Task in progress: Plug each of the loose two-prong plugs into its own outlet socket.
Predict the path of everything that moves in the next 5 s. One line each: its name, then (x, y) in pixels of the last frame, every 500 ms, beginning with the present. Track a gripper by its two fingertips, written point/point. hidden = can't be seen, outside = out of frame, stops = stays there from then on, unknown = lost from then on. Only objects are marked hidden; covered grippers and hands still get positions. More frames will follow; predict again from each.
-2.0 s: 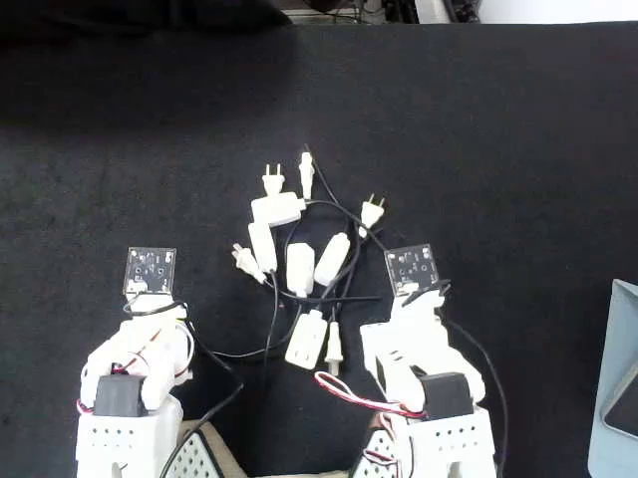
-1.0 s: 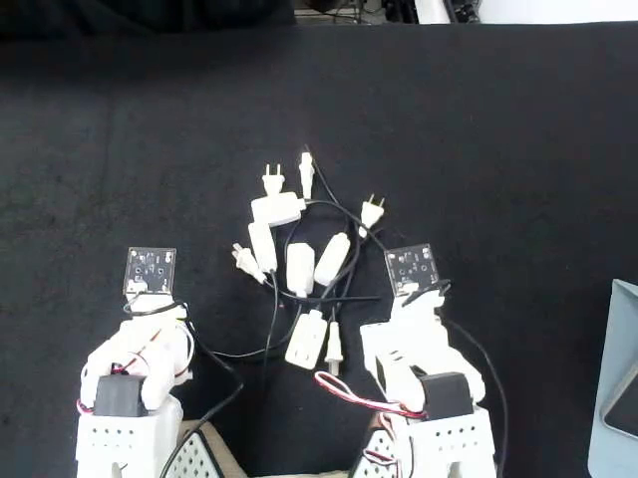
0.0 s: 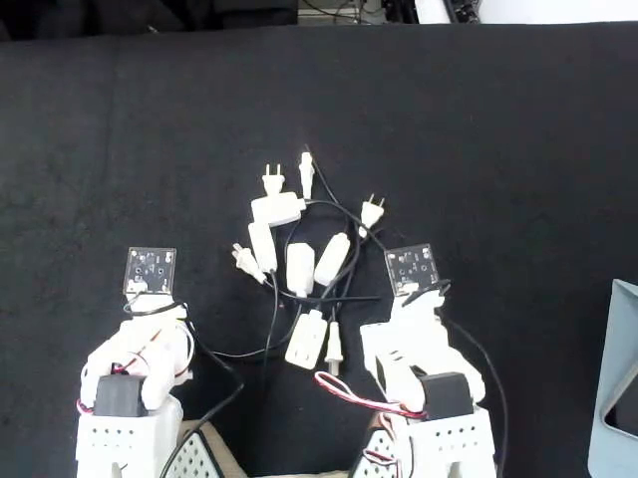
left gripper: (155, 325)/(162, 326) (156, 325)/(163, 325) (141, 325)/(148, 325) (135, 325)/(142, 325) stops
right gripper: (381, 328)/(388, 327) (381, 328)/(388, 327) (382, 316)/(389, 315) (376, 272)/(384, 271) (335, 296)/(351, 290) (325, 326)/(351, 315) (323, 341)/(349, 330) (322, 344)/(349, 333) (322, 348)/(349, 337) (327, 352)/(346, 344) (324, 349)/(340, 342)

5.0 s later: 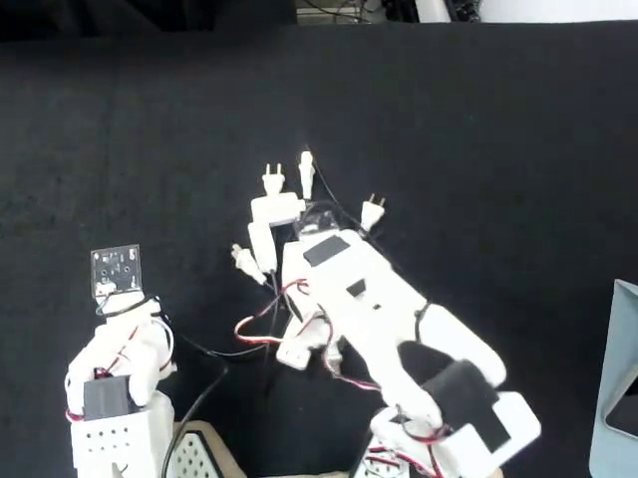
white two-prong plug with black cord: (332, 346) hidden (357, 242) (290, 253) (268, 285) (270, 292) (276, 296) (277, 285) (324, 256) (364, 244) (379, 246)
white two-prong plug with black cord: (248, 263) (243, 275) stops
left gripper: (135, 325)/(142, 325) (135, 325)/(142, 325) (151, 293)/(158, 293) (163, 215)/(169, 215) (206, 205)/(212, 206) (228, 206)/(235, 209) (259, 227)/(265, 231) (250, 225)/(256, 228) (217, 229)/(223, 231) (212, 242)/(219, 244) (232, 248)/(251, 243)
right gripper: (324, 349)/(340, 342) (352, 291)/(367, 286) (351, 252)/(366, 247) (282, 260)/(298, 252) (258, 287)/(273, 277) (261, 293)/(275, 282) (269, 298)/(282, 287) (269, 287)/(283, 278) (317, 262)/(332, 254) (359, 250)/(374, 242) (374, 251)/(388, 243)

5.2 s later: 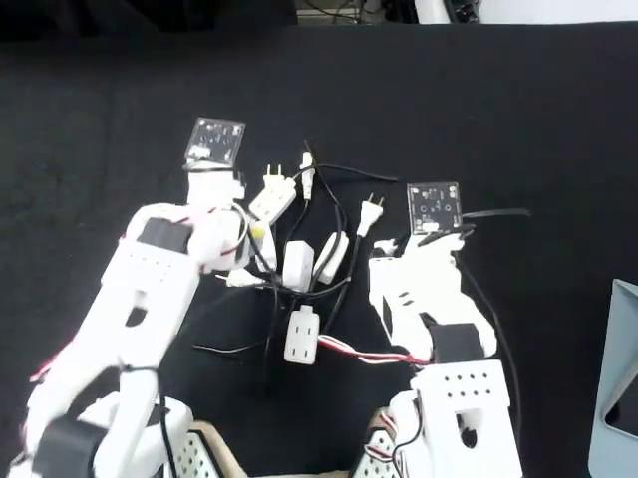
white two-prong plug with black cord: (386, 246) (386, 246) (386, 246) (386, 246) (385, 249) (381, 253) (381, 253) (326, 246) hidden hidden hidden
white outlet socket with black cord: (262, 246) (262, 246) (261, 246) (232, 223) (207, 229) (202, 234) (214, 251) stops
left gripper: (239, 249)/(264, 241) (249, 248)/(290, 243) (250, 243)/(275, 247) (221, 223)/(244, 235) (195, 228)/(213, 245) (184, 227)/(199, 245) (163, 229)/(187, 236) (129, 243)/(162, 244) (119, 255)/(154, 253) (116, 266)/(151, 262) (112, 278)/(148, 271)
right gripper: (379, 251)/(394, 243) (379, 251)/(394, 243) (379, 251)/(394, 243) (379, 251)/(394, 243) (378, 254)/(393, 246) (374, 258)/(389, 250) (374, 258)/(389, 250) (321, 254)/(336, 244) (284, 249)/(299, 239) (252, 244)/(265, 233) (219, 239)/(232, 228)

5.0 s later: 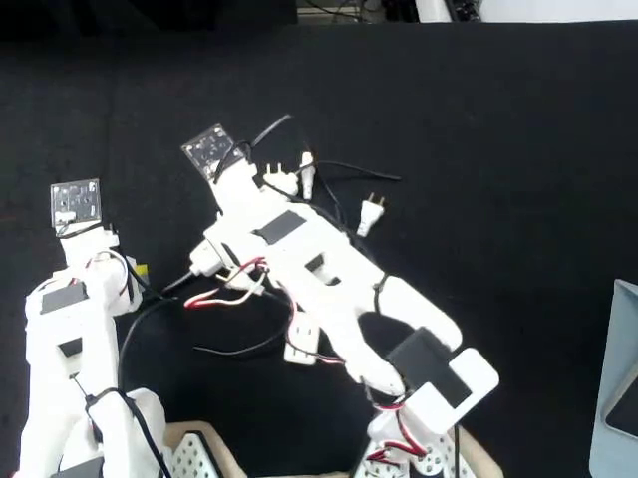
white two-prong plug with black cord: hidden hidden hidden (222, 234) (222, 234) (230, 232) (239, 230) (245, 228) (250, 227) (254, 152) (254, 100)
white outlet socket with black cord: (214, 251) (214, 251) (214, 251) (214, 251) (214, 251) (215, 248) (218, 243) (222, 236) (226, 229) (227, 156) (229, 102)
left gripper: (112, 278)/(148, 271) (113, 279)/(149, 273) (114, 280)/(151, 274) (126, 271)/(162, 269) (164, 256)/(192, 268) (193, 244)/(217, 264) (205, 236)/(230, 255) (210, 230)/(233, 246) (215, 223)/(236, 238) (219, 152)/(241, 164) (222, 100)/(245, 110)
right gripper: (219, 239)/(232, 228) (218, 241)/(231, 230) (216, 243)/(233, 230) (264, 234)/(288, 220) (315, 225)/(340, 215) (336, 220)/(361, 212) (349, 214)/(374, 207) (360, 210)/(385, 205) (371, 206)/(396, 202) (379, 202)/(404, 199) (384, 199)/(409, 197)

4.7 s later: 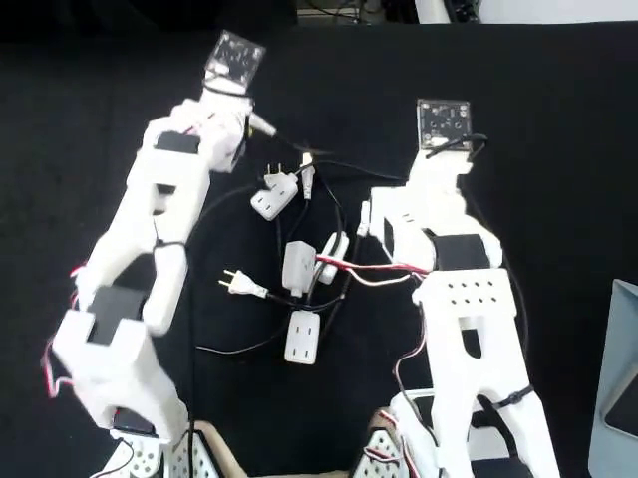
white two-prong plug with black cord: (257, 122) (252, 86) (269, 95) (276, 99) stops
white outlet socket with black cord: (231, 124) (228, 88) (245, 93) (251, 95) stops
left gripper: (223, 122)/(246, 132) (220, 86)/(244, 96) (217, 91)/(241, 89) (209, 95)/(232, 90) (196, 97)/(218, 94) (175, 138)/(200, 134) (141, 207)/(172, 200) (129, 258)/(164, 251) (133, 281)/(169, 276) (135, 286)/(171, 281) (136, 287)/(171, 282)
right gripper: (383, 200)/(408, 198) (385, 198)/(410, 196) (384, 200)/(409, 198) (380, 209)/(405, 206) (371, 221)/(396, 217) (348, 228)/(373, 221) (330, 237)/(355, 228) (315, 238)/(340, 229) (317, 231)/(342, 222) (341, 219)/(366, 211) (364, 211)/(390, 206)

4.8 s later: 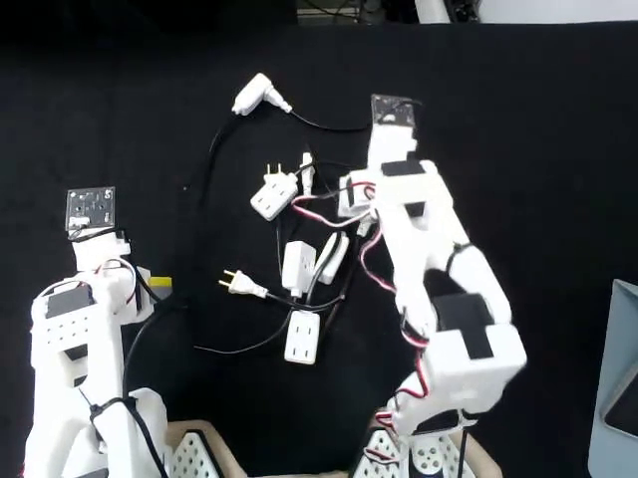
white two-prong plug with black cord: (370, 215) (371, 216) (371, 217) (372, 217) (376, 222) (397, 244) (419, 267) (432, 280) hidden hidden hidden
right gripper: (358, 210)/(384, 204) (373, 213)/(399, 208) (389, 216)/(414, 213) (385, 214)/(410, 211) (364, 212)/(389, 209) (388, 236)/(408, 240) (413, 260)/(427, 270) (428, 274)/(438, 288) (423, 273)/(433, 287) (422, 267)/(433, 280) (419, 255)/(431, 267)

